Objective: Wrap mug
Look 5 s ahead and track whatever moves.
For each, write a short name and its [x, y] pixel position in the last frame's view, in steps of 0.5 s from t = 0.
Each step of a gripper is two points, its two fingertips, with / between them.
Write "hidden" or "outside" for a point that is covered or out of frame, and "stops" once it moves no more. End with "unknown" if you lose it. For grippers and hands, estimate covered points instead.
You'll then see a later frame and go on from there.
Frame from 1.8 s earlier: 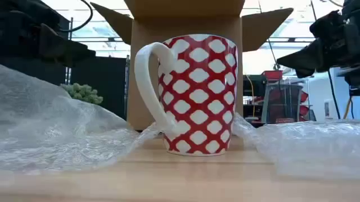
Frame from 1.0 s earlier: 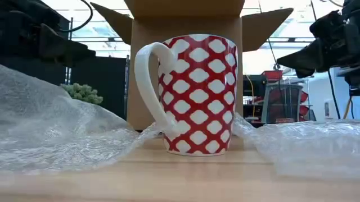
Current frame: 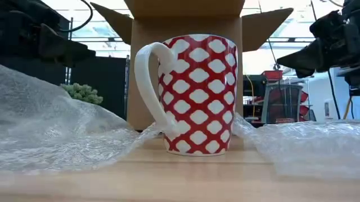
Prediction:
clear bubble wrap sheet: [53, 129] [53, 129] [53, 129] [53, 129] [53, 130] [53, 131] [62, 135] [93, 148] [81, 146] [80, 144] [79, 143]
left gripper: [95, 53]/[88, 48] [95, 52]/[88, 44] [95, 50]/[88, 39] [96, 49]/[88, 35] [79, 64]/[70, 55] [63, 80]/[53, 75] [47, 94]/[35, 93] [35, 100]/[19, 99] [32, 91]/[16, 91] [57, 91]/[41, 94] [70, 91]/[59, 95]

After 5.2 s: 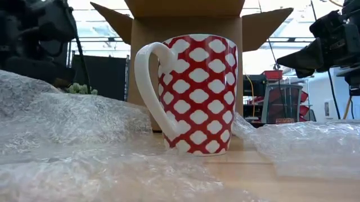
red and white lattice mug: [191, 94] [191, 94] [191, 94] [191, 94] [191, 94] [191, 94] [191, 94] [191, 94] [190, 94] [189, 94] [189, 73]
clear bubble wrap sheet: [79, 143] [78, 137] [78, 136] [79, 141] [83, 150] [85, 155] stops
left gripper: [69, 92]/[62, 94] [46, 86]/[42, 87] [49, 79]/[46, 80] [55, 83]/[51, 85] [57, 92]/[51, 95] [69, 63]/[63, 67] [76, 51]/[70, 56] [76, 50]/[72, 55] outside outside outside
right gripper: [277, 61]/[278, 62] [277, 55]/[279, 57] [289, 1]/[292, 3] outside outside outside outside outside outside [196, 76]/[197, 73] outside

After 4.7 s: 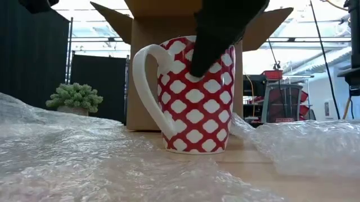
red and white lattice mug: [189, 94] [190, 58] [195, 27] [220, 18] [197, 8] [101, 6] [78, 48] [76, 70] [70, 83] [60, 92] [46, 93]
clear bubble wrap sheet: [85, 156] [87, 156] [98, 155] [151, 153] [183, 151] stops
right gripper: [196, 76]/[197, 73] outside outside outside outside outside [61, 32]/[66, 35] [59, 48]/[64, 50] [51, 61]/[56, 62] [39, 58]/[51, 63] [24, 25]/[54, 43]

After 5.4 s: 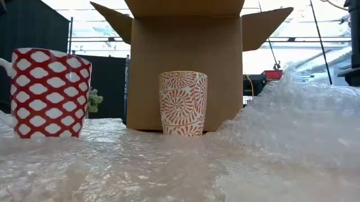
clear bubble wrap sheet: [183, 151] [183, 152] [181, 156] [138, 121] [73, 73] [66, 79] [63, 82] [64, 83] [70, 90] [74, 86] [74, 88]
left gripper: outside outside outside outside outside outside outside [53, 42]/[34, 40] [55, 56]/[43, 58] [52, 56]/[40, 58] [49, 56]/[38, 58]
right gripper: outside [283, 137]/[183, 118] [247, 201]/[180, 195] [204, 198]/[187, 182] outside [60, 15]/[64, 17] [67, 26]/[72, 27] [73, 30]/[77, 31] [74, 29]/[78, 30] outside [39, 18]/[60, 27]

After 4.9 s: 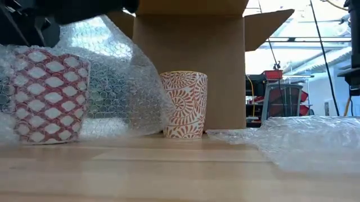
red and white lattice mug: [45, 95] [45, 95] [44, 95] [48, 95] [64, 94] [89, 85] [109, 82] stops
clear bubble wrap sheet: [74, 88] [73, 91] [72, 93] [70, 95] [70, 95] [87, 86] [106, 86] [110, 86] stops
left gripper: [49, 56]/[38, 58] [49, 56]/[38, 58] [47, 57]/[37, 59] [53, 58]/[43, 61] [59, 64]/[52, 65] [73, 48]/[66, 49] outside outside outside outside outside
right gripper: [37, 11]/[59, 22] [48, 45]/[65, 48] [37, 58]/[63, 66] [47, 80]/[65, 82] [61, 95]/[76, 94] [92, 79]/[101, 80] [117, 64]/[124, 69] stops

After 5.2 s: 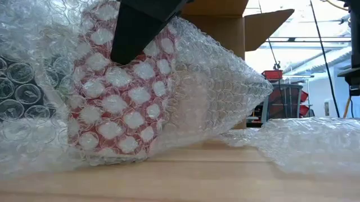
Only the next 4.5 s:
red and white lattice mug: [111, 82] [111, 82] [109, 82] [104, 82] [101, 81] [100, 81] [93, 78] [85, 76] [83, 76] [82, 77]
clear bubble wrap sheet: [110, 86] [109, 86] [108, 86] [106, 86] [104, 86] [103, 86] [101, 85] stops
right gripper: [118, 62]/[125, 68] [118, 62]/[125, 68] [116, 64]/[123, 69] [112, 64]/[119, 69] [109, 64]/[116, 69] [108, 63]/[116, 69] [99, 59]/[108, 65] [94, 40]/[114, 52] outside outside

